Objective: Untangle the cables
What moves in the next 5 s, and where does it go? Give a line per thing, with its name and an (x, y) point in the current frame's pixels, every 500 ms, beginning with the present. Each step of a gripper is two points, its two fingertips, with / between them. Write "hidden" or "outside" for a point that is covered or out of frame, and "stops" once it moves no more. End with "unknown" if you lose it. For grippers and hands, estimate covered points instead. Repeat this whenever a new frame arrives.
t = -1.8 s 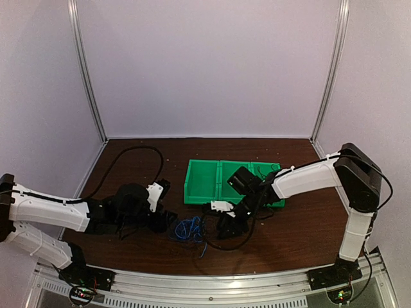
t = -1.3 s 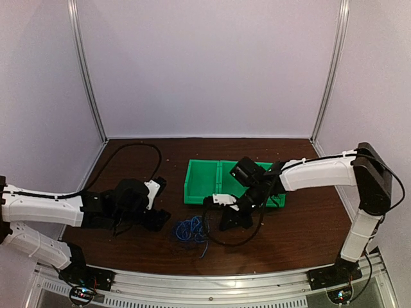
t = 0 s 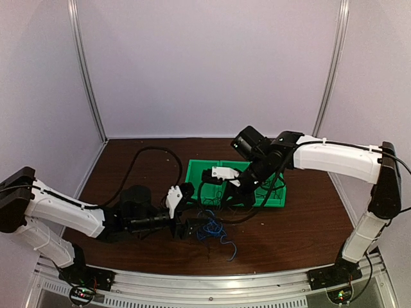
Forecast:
light blue cable: (213, 231) (214, 233) (206, 231) (187, 226) stops
thin black cable: (220, 209) (220, 208) (234, 192) (279, 127) (275, 114) (266, 137) (267, 163) (267, 177) (268, 182) stops
thin black cable: (211, 236) (211, 237) (201, 239) (184, 235) stops
dark blue cable: (208, 230) (209, 231) (199, 227) (180, 220) stops
robot's left gripper: (200, 203)/(209, 221) (213, 209)/(216, 215) (188, 208)/(188, 208) (166, 209)/(166, 209) (163, 209)/(163, 210) (163, 210)/(163, 210) (163, 211)/(163, 212) (163, 211)/(163, 211) (163, 211)/(163, 211) (163, 211)/(163, 212) (161, 208)/(161, 209)
robot's right gripper: (222, 206)/(222, 206) (222, 207)/(222, 207) (250, 193)/(250, 193) (267, 106)/(267, 106) (267, 95)/(267, 95) (261, 118)/(261, 118) (260, 144)/(260, 144) (256, 170)/(256, 170) (263, 176)/(263, 176) (257, 186)/(260, 182) (264, 172)/(268, 165)

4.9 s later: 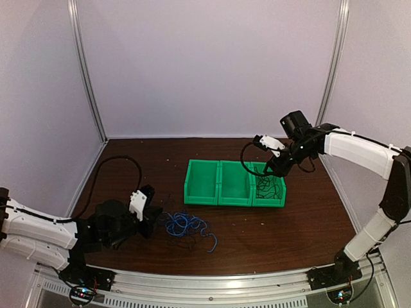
light blue cable: (186, 227) (187, 229) (187, 229) (187, 229) (187, 229) (187, 229) (185, 224) (177, 217) (171, 214) (151, 198) (135, 206)
thin black cable: (184, 235) (184, 235) (184, 235) (184, 235) (184, 235) (184, 235) (181, 225) (171, 210) (156, 183) (116, 122) (109, 110)
dark blue cable: (178, 221) (180, 225) (180, 225) (180, 225) (180, 225) (180, 225) (181, 223) (174, 217) (165, 212) (143, 197) (132, 206)
robot's left gripper: (161, 209)/(161, 209) (150, 195)/(161, 202) (146, 208)/(160, 212) (153, 219)/(161, 220) (166, 218)/(172, 216) (166, 218)/(167, 218) (169, 196)/(170, 196) (161, 162)/(162, 162) (136, 121)/(136, 121) (98, 57)/(98, 57) (88, 47)/(88, 47)
robot's right gripper: (265, 173)/(269, 167) (225, 185)/(226, 178) (181, 197)/(182, 193) (180, 212)/(181, 207) (191, 213)/(191, 207) (193, 214)/(193, 207) (182, 209)/(182, 195) (167, 199)/(169, 185) (176, 220)/(177, 214) (182, 225)/(183, 221) (183, 226)/(184, 218)

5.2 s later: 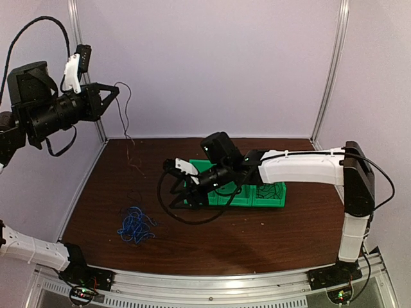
light blue cable: (136, 226) (138, 224) (143, 223) (146, 226) stops
thin black cable: (128, 138) (130, 130) (124, 115) (111, 102) (99, 100) (136, 125) (149, 122) (168, 121) (183, 129) (195, 135) (197, 134)
dark blue cable: (136, 224) (136, 222) (141, 222) (145, 225) (148, 227) stops
robot's left gripper: (117, 89)/(117, 89) (120, 80)/(120, 80) (108, 60)/(108, 60) (76, 17)/(76, 17) (78, 28)/(78, 28) (114, 87)/(114, 87) (122, 55)/(122, 55) (162, 68)/(162, 68) (170, 86)/(170, 86) (187, 90)/(187, 90) (190, 89)/(190, 89)
robot's right gripper: (171, 207)/(171, 194) (147, 199)/(150, 186) (139, 200)/(139, 200) (160, 231)/(160, 231) (163, 234)/(164, 230) (172, 218)/(171, 205) (198, 223)/(198, 212) (233, 197)/(234, 185) (223, 151)/(225, 140) (194, 146)/(197, 135) (193, 131)/(197, 126)

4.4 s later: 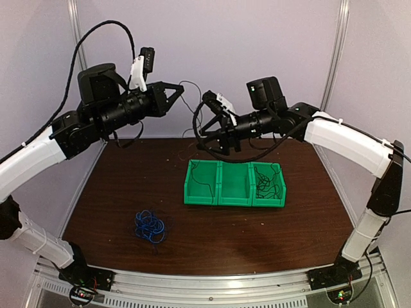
thin black cable: (195, 135) (196, 134) (198, 134) (211, 132) (241, 128) (262, 124) (266, 122) (272, 127) (270, 151) (266, 177) (263, 180)
robot's left gripper: (183, 89)/(183, 89) (189, 88)/(190, 88) (190, 90)/(190, 90) (188, 93)/(192, 93) (175, 139)/(190, 141) (160, 137)/(174, 138) (161, 139)/(176, 141) (161, 140)/(176, 142) (161, 146)/(176, 147) (163, 149)/(178, 151) (165, 151)/(180, 153)
robot's right gripper: (198, 146)/(201, 133) (192, 136)/(196, 128) (199, 125)/(203, 121) (208, 120)/(208, 120) (259, 89)/(259, 89) (271, 113)/(271, 113) (276, 104)/(276, 104) (280, 108)/(280, 108) (273, 147)/(273, 147) (269, 168)/(269, 168) (268, 180)/(268, 180)

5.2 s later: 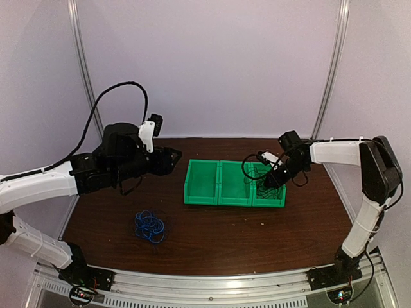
robot's left gripper: (166, 151)/(181, 154) (165, 151)/(180, 153) (165, 150)/(180, 153) (164, 151)/(179, 154) (164, 151)/(179, 154) (164, 151)/(179, 154) (164, 152)/(179, 155) (163, 154)/(179, 157) (163, 154)/(178, 157) (154, 182)/(171, 186) (134, 207)/(149, 208)
robot's right gripper: (265, 185)/(267, 184) (270, 172)/(276, 167) (261, 184)/(265, 175) (261, 188)/(264, 179) (260, 188)/(260, 188) (272, 165)/(272, 165) (278, 167)/(278, 167) (280, 171)/(280, 171) (268, 181)/(268, 180) (258, 167)/(262, 157) (186, 195)/(188, 186)

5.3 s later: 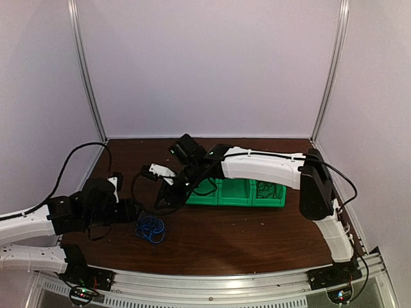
light blue cable: (149, 227) (149, 227) (149, 227) (149, 225) (150, 223) (155, 225) (158, 226) (157, 229) (158, 231) (161, 232) (164, 229)
dark blue cable: (150, 227) (150, 227) (150, 227) (149, 221) (147, 200) (156, 181) (178, 143) (202, 119) (224, 112) (237, 108) (241, 112)
robot's left gripper: (129, 208)/(142, 206) (126, 211)/(139, 209) (126, 211)/(139, 208) (134, 203)/(146, 203) (145, 185)/(155, 190) (154, 200)/(158, 203) (154, 209)/(159, 212) (151, 214)/(156, 216) (149, 215)/(155, 217) (145, 214)/(157, 218) (143, 198)/(153, 202)
robot's right gripper: (157, 206)/(159, 198) (152, 217)/(156, 211) (150, 216)/(153, 214) (150, 207)/(150, 207) (145, 172)/(145, 172) (150, 147)/(150, 147) (200, 67)/(200, 67) (251, 29)/(251, 29) (282, 13)/(282, 13) (309, 3)/(309, 3) (300, 24)/(300, 24)

